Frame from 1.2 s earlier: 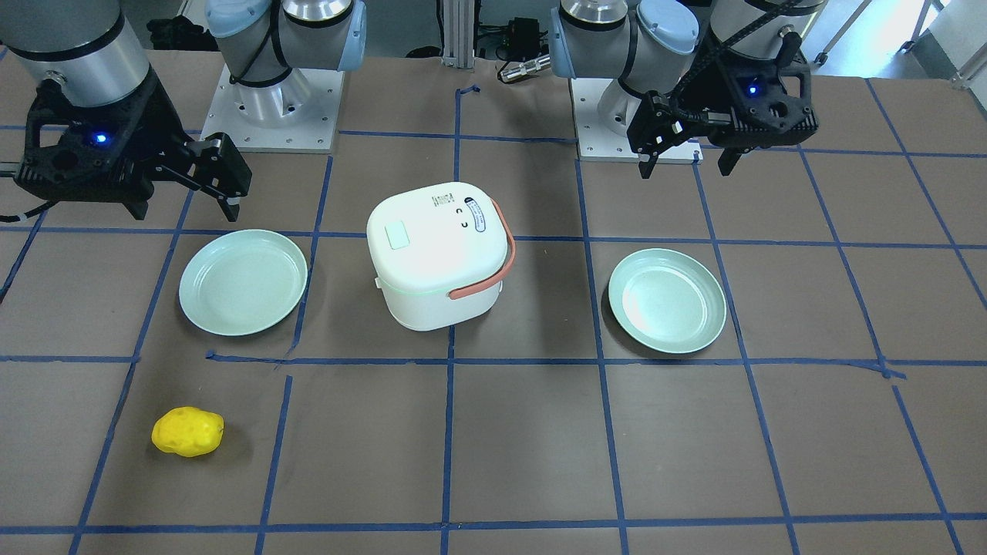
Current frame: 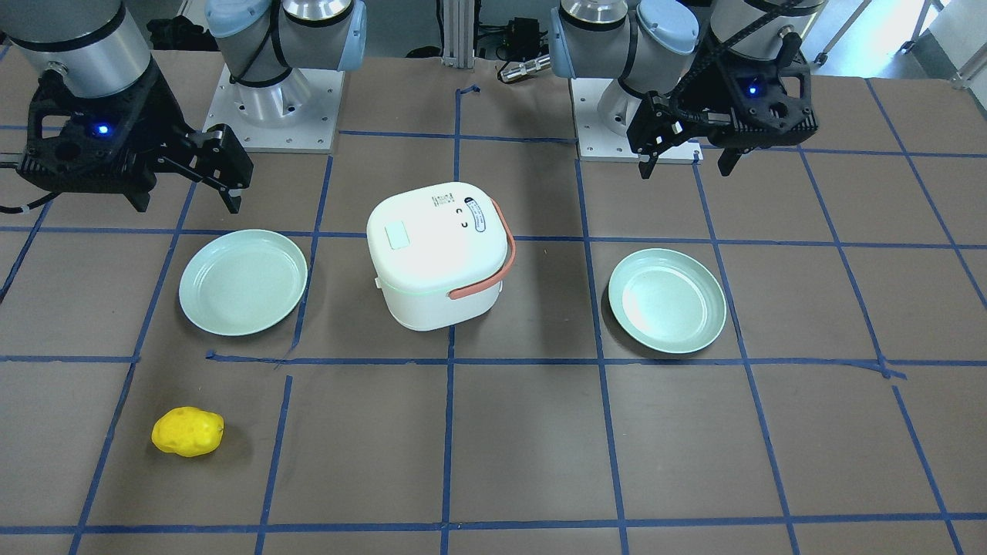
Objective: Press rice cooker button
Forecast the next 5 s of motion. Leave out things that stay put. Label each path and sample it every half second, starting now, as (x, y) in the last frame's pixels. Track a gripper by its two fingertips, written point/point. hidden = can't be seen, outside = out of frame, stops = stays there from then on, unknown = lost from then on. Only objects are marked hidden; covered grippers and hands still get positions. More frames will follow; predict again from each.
robot's right gripper: (232, 208)/(147, 205) (233, 205)/(149, 202) (237, 203)/(158, 201) (284, 203)/(251, 205) (354, 205)/(349, 205) (379, 229)/(379, 229) (389, 240)/(389, 240) (391, 242)/(391, 242) stops

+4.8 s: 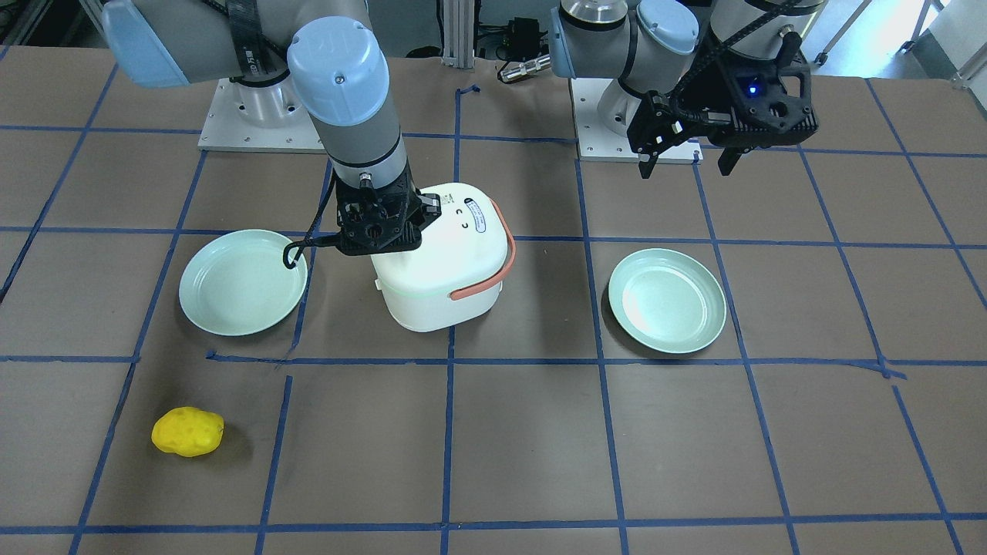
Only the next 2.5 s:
robot's right gripper: (399, 244)/(399, 244) (401, 227)/(392, 228) (422, 172)/(356, 173) (338, 189)/(252, 186) (252, 214)/(165, 207) (239, 217)/(152, 209)

